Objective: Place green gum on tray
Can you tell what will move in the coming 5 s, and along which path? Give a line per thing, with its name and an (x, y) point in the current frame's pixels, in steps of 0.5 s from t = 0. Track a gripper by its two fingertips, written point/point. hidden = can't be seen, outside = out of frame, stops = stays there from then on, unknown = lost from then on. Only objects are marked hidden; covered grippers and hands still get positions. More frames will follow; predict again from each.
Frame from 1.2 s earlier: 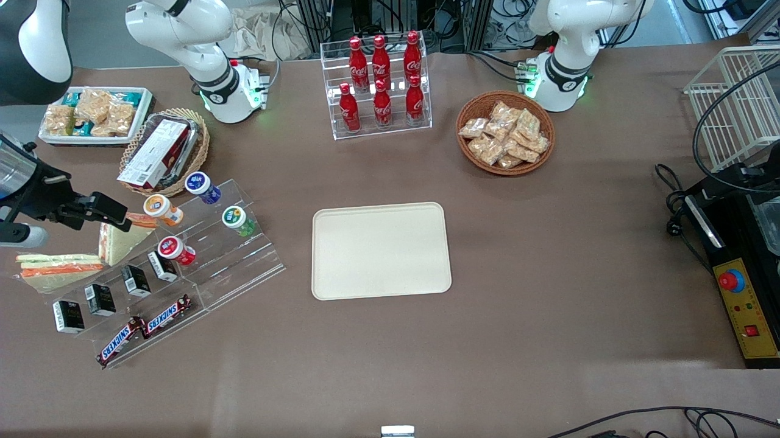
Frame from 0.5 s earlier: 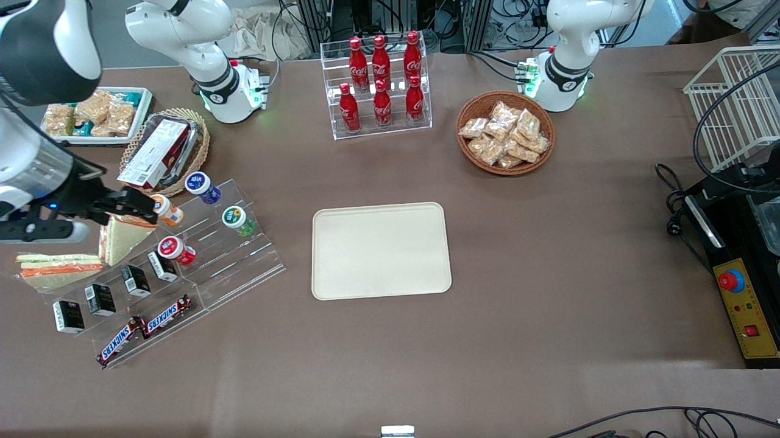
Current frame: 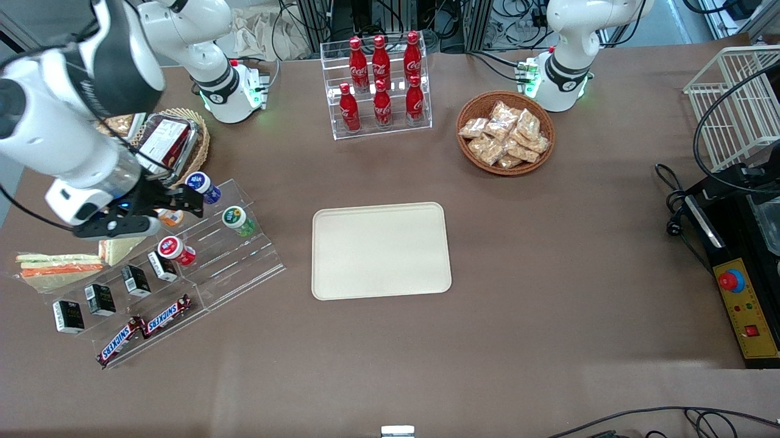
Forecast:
green gum bottle with white lid: (239, 220) (239, 220) (239, 220) (239, 220) (239, 220) (231, 218) (213, 214) (214, 209) (271, 203) (303, 214) (327, 224)
gripper: (158, 218)/(200, 214) (190, 212)/(227, 207) (204, 218)/(239, 213) (212, 224)/(245, 220) (223, 223)/(249, 221) (228, 223)/(248, 221) (212, 225)/(235, 223) (178, 202)/(206, 200) (254, 197)/(281, 199) (286, 208)/(311, 210) (315, 219)/(338, 222)

